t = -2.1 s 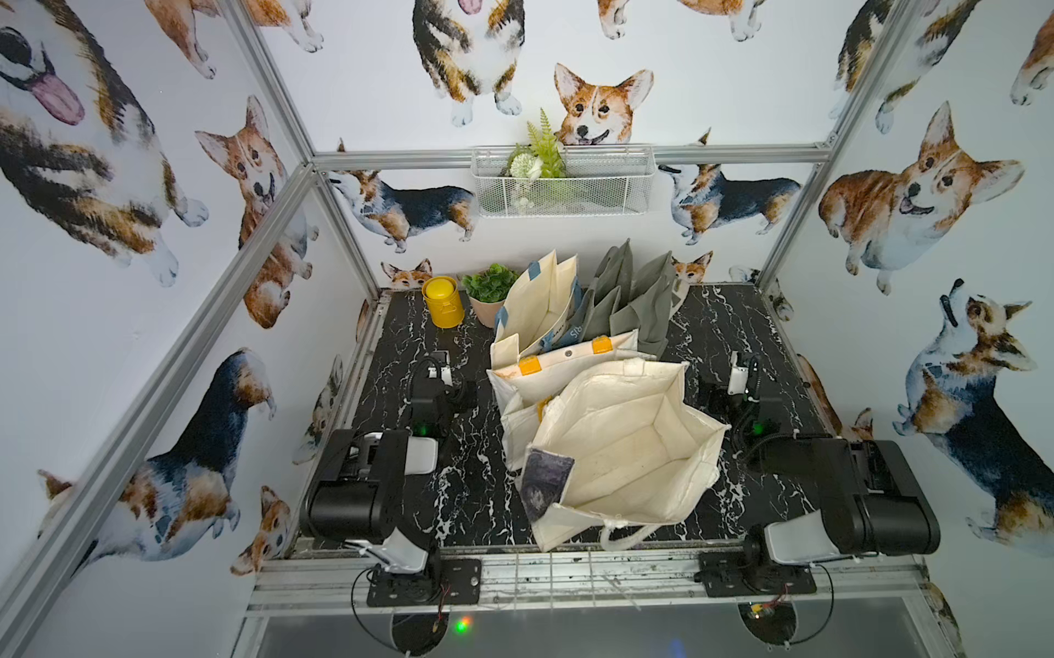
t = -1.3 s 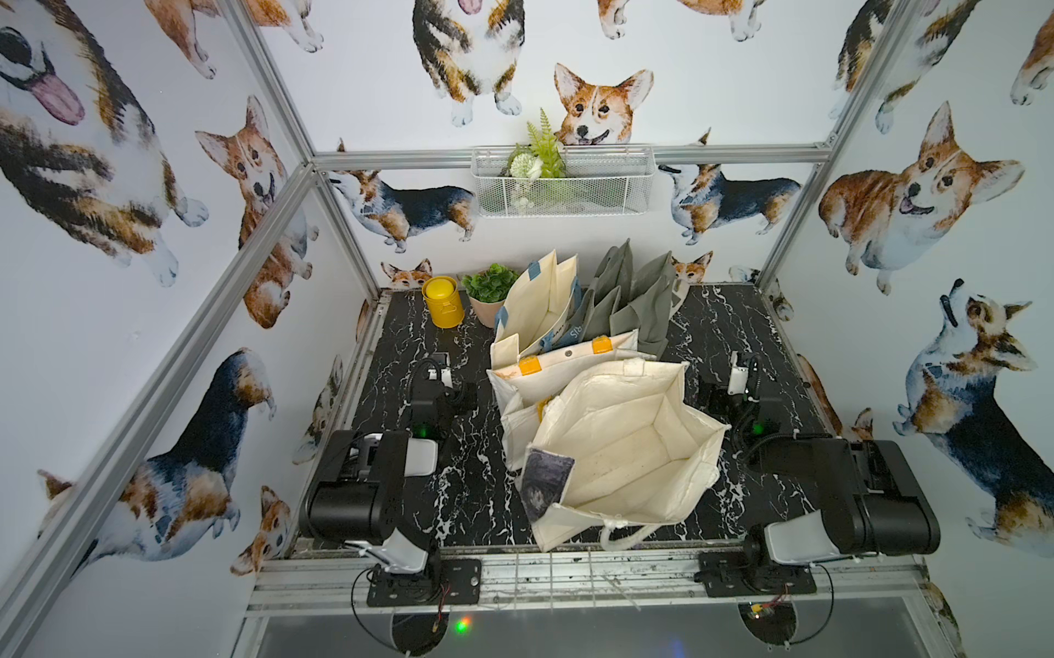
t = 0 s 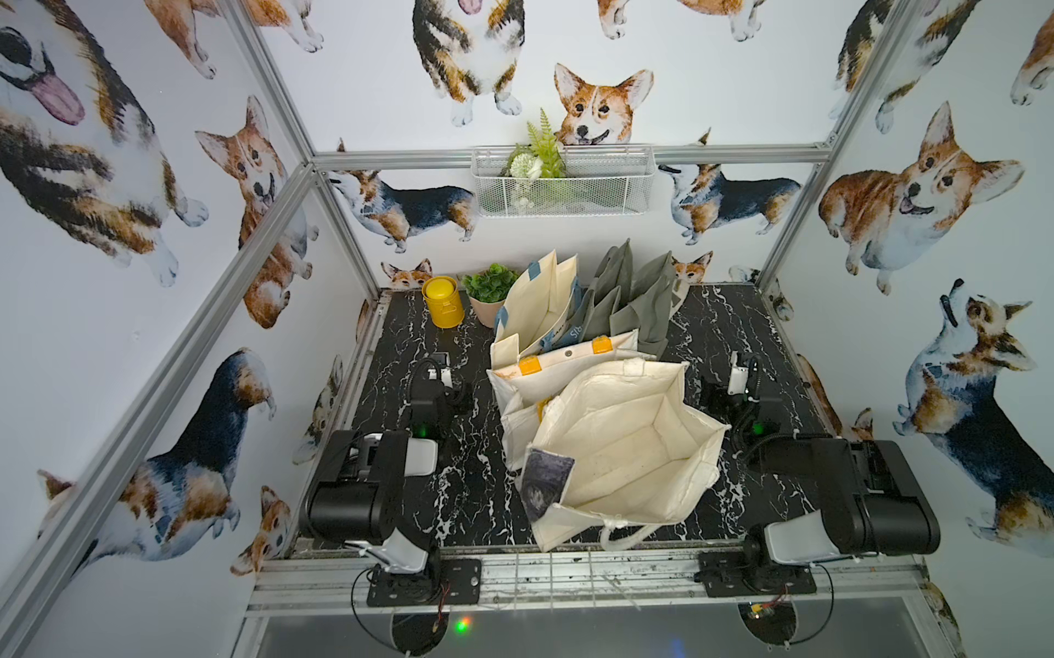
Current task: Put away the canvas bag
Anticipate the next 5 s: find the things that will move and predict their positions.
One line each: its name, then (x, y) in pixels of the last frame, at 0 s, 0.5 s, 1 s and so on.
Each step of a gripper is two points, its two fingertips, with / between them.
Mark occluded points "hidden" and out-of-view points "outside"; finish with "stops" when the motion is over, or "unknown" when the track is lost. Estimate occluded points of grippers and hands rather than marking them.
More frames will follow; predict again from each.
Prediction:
robot's left gripper: (434, 377)/(464, 376) (430, 377)/(467, 376) (425, 367)/(464, 368) (446, 295)/(482, 312) (584, 353)/(605, 387) (618, 371)/(638, 401) (614, 366)/(636, 395) (612, 355)/(635, 383) (623, 364)/(640, 384) (636, 399)/(636, 400) (612, 381)/(612, 381)
robot's right gripper: (704, 375)/(738, 378) (702, 375)/(740, 378) (728, 355)/(772, 362) (763, 347)/(812, 361) (747, 401)/(788, 417) (738, 468)/(766, 484) (722, 485)/(738, 501) (709, 467)/(718, 478) (706, 455)/(710, 460) (692, 444)/(694, 445) (698, 460)/(708, 467)

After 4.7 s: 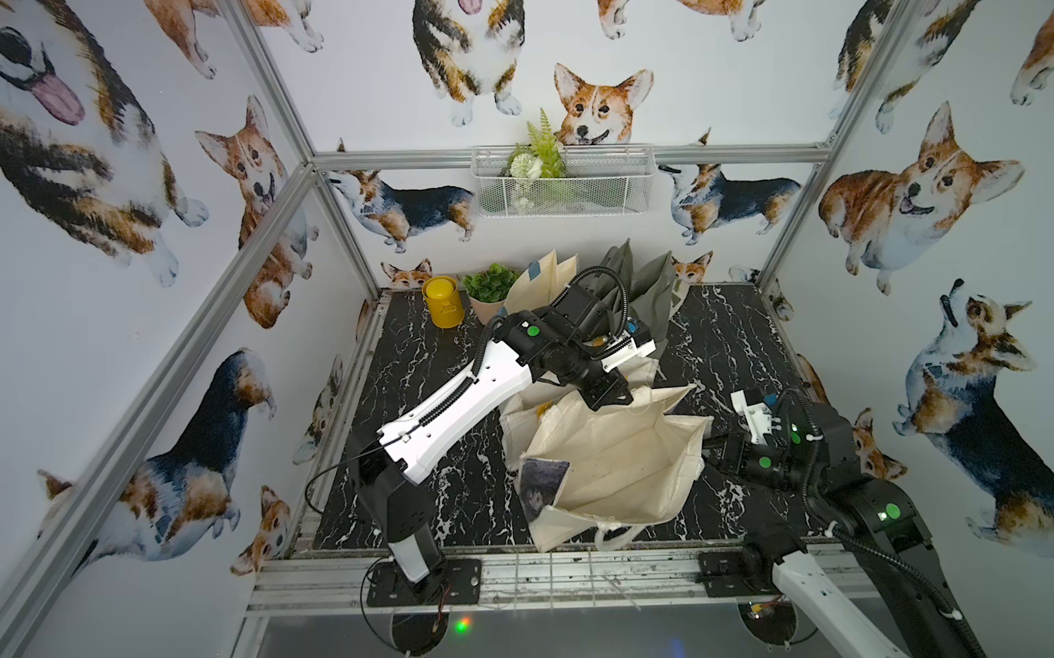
cream canvas bag with Monet print: (611, 466) (606, 456) (604, 452) (601, 454) (597, 462) (595, 470) (596, 469) (596, 469) (594, 470) stops
robot's left gripper: (631, 401)/(631, 401) (607, 374)/(608, 374) (613, 376)/(613, 376) (620, 380)/(620, 380) (621, 393)/(621, 393) (631, 417)/(631, 418) (631, 431)/(642, 446) (624, 431)/(639, 455) (625, 437)/(626, 440) (616, 437)/(617, 438) (593, 439)/(593, 440)
robot's right gripper: (690, 446)/(693, 448) (701, 469)/(714, 476) (685, 476)/(694, 475) (669, 473)/(674, 467) (662, 452)/(662, 451) (650, 425)/(651, 424) (646, 418)/(647, 417) (647, 415)/(647, 415) (656, 419)/(657, 419) (680, 435)/(703, 421) (687, 468)/(713, 426)

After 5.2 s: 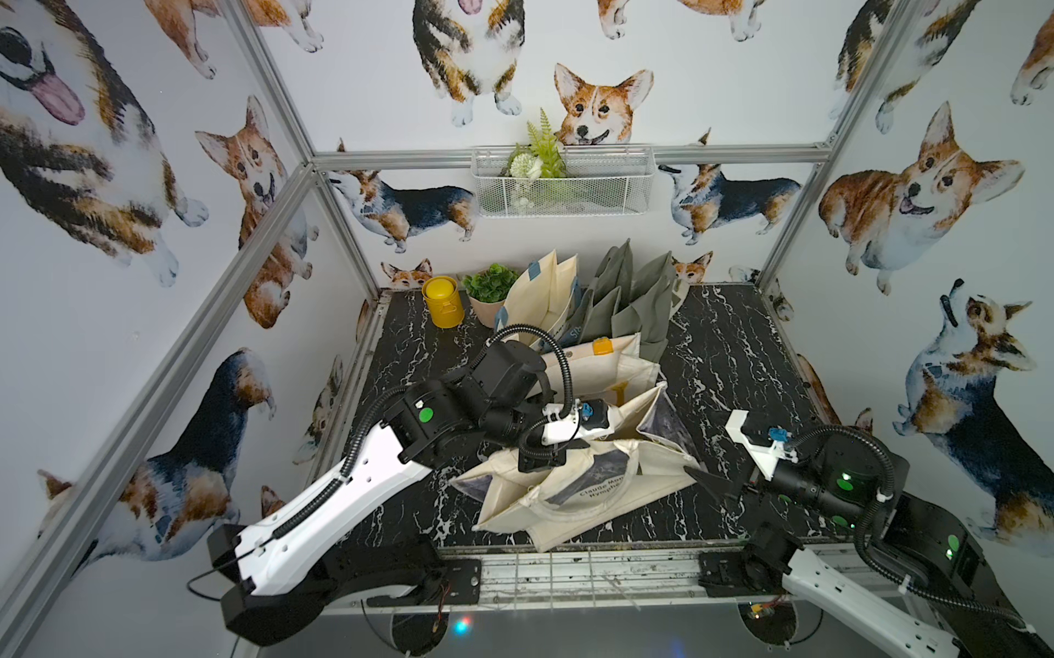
cream canvas bag with Monet print: (588, 472) (590, 474) (596, 475) (603, 480) (610, 480) (613, 465) (613, 464) (615, 461) (609, 461) (603, 445) (599, 431)
robot's left gripper: (588, 443)/(588, 444) (591, 442)/(591, 443) (599, 452)/(598, 453) (602, 455)/(601, 456) (603, 429)/(603, 430) (618, 383)/(621, 421) (647, 384)/(652, 423) (660, 401)/(661, 412) (643, 407)/(643, 411) (614, 368)/(615, 373) (593, 350)/(594, 354)
robot's right gripper: (686, 465)/(712, 416) (678, 460)/(696, 402) (667, 442)/(683, 385) (661, 456)/(667, 397) (668, 438)/(669, 427) (670, 418)/(670, 415) (671, 415)/(672, 412) (673, 412)/(674, 409) (670, 441)/(681, 406) (666, 456)/(676, 419) (668, 433)/(668, 433)

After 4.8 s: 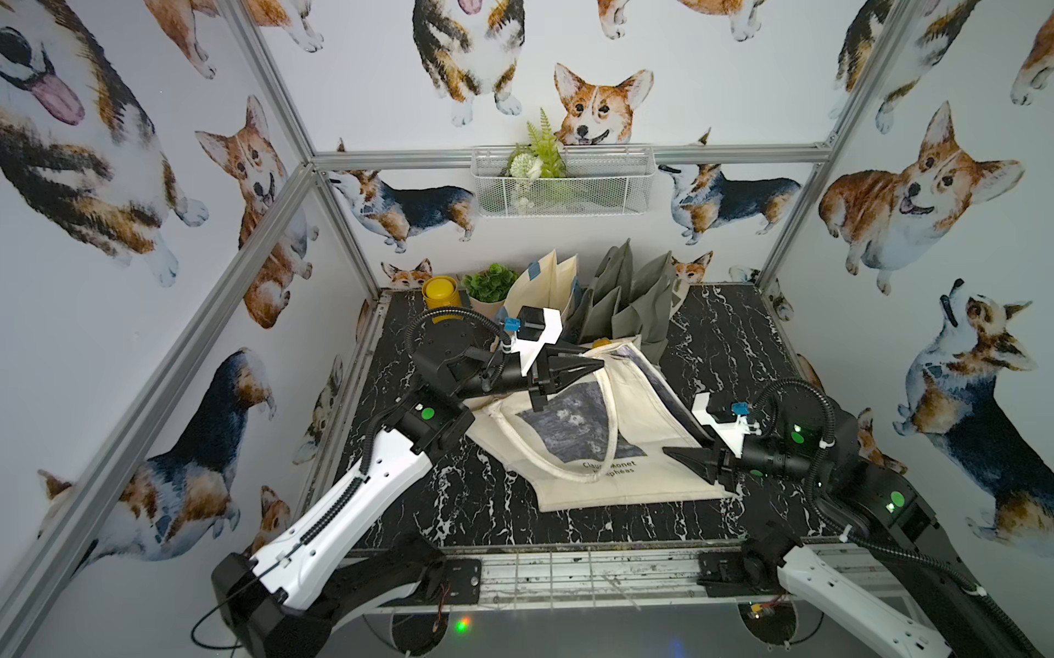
cream canvas bag with Monet print: (599, 433) (598, 429) (649, 426) (732, 426) (828, 392) (842, 394) (837, 408) (834, 408) (832, 416) (799, 422) (754, 380)
robot's left gripper: (600, 355)/(600, 360) (575, 331)/(585, 360) (586, 345)/(600, 384) (629, 349)/(640, 388) (688, 375)/(695, 422) (759, 393)/(764, 444) (795, 407)/(796, 462) (790, 386)/(802, 443) (780, 405)/(780, 408) (743, 403)/(743, 406) (723, 346)/(724, 348)
robot's right gripper: (665, 448)/(673, 423) (672, 439)/(673, 437) (715, 444)/(716, 442) (802, 465)/(803, 465) (866, 424)/(868, 425) (859, 385)/(861, 386) (862, 392)/(864, 393) (856, 390)/(857, 391) (842, 397)/(843, 398) (833, 387)/(841, 392) (869, 364)/(888, 371)

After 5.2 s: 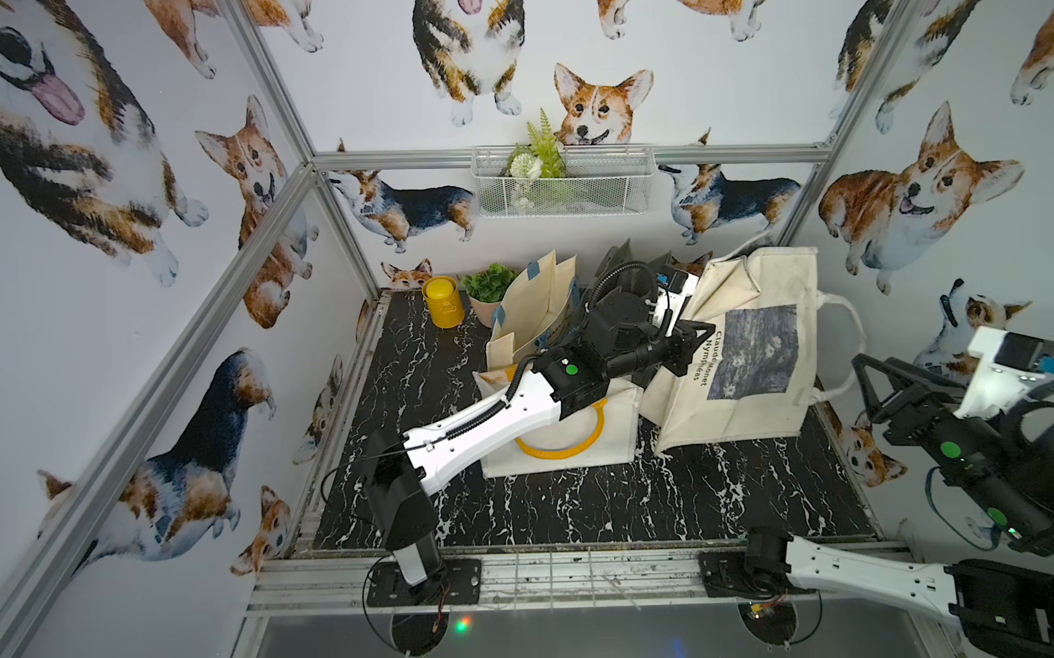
cream canvas bag with Monet print: (738, 352) (732, 334) (733, 322) (728, 319) (738, 326) (725, 350) (725, 368) (726, 378) (726, 384) (723, 379) (724, 374)
robot's left gripper: (712, 327)/(714, 328) (707, 300)/(709, 300) (707, 292)/(710, 292) (709, 289)/(711, 289) (709, 296)/(711, 295) (700, 301)/(734, 308) (667, 313)/(698, 358) (698, 338)/(694, 389) (722, 352)/(703, 400) (702, 384)/(694, 403) (696, 338)/(697, 340)
robot's right gripper: (850, 358)/(878, 361) (709, 415)/(736, 398) (671, 391)/(701, 378) (664, 356)/(704, 351) (710, 358)/(713, 357) (731, 378)/(734, 377) (752, 396)/(755, 395) (756, 404)/(758, 402) (753, 412)/(755, 410) (746, 416)/(747, 414) (749, 429)/(778, 399)

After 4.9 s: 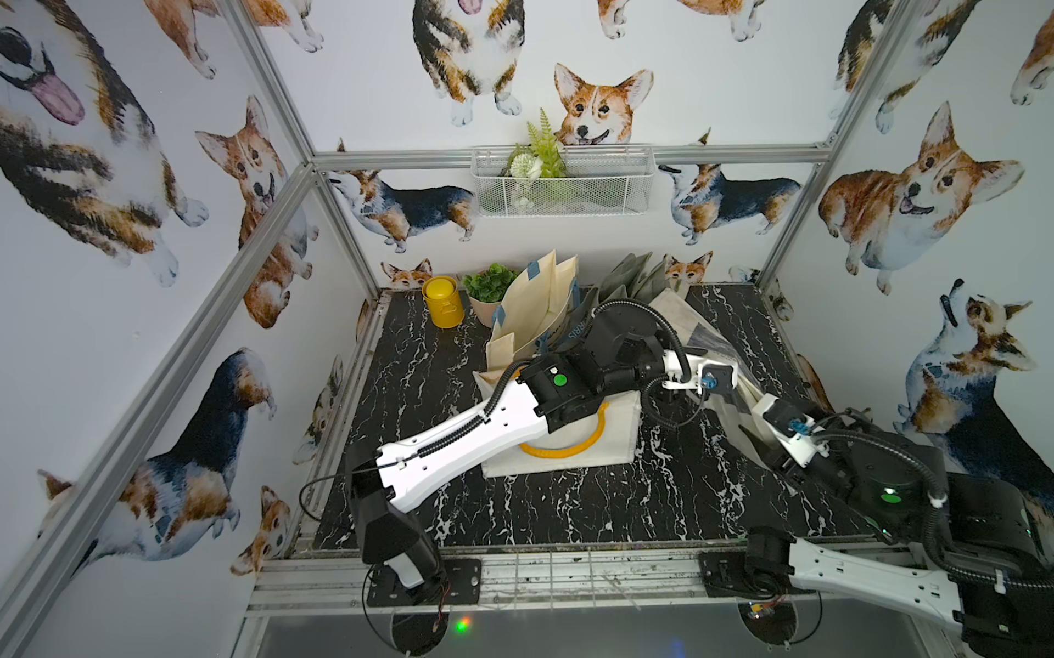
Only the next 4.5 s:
cream canvas bag with Monet print: (723, 373) (728, 374) (732, 375) (739, 376) (751, 380) (744, 375) (743, 366) (744, 345) (748, 327) (750, 352)
robot's left gripper: (705, 352)/(705, 355) (691, 317)/(692, 319) (689, 329)/(690, 331) (724, 344)/(717, 391) (748, 317)/(738, 369) (764, 335)/(752, 388) (773, 375)/(772, 376) (774, 336)/(775, 338) (792, 281)/(793, 281) (782, 373)/(783, 374)
robot's right gripper: (742, 426)/(767, 398) (746, 434)/(778, 400) (781, 411)/(783, 409) (799, 410)/(802, 408) (823, 410)/(826, 408) (826, 405)/(829, 402) (828, 406)/(830, 404) (839, 410)/(881, 382) (915, 393)/(964, 382) (920, 402)/(969, 398)

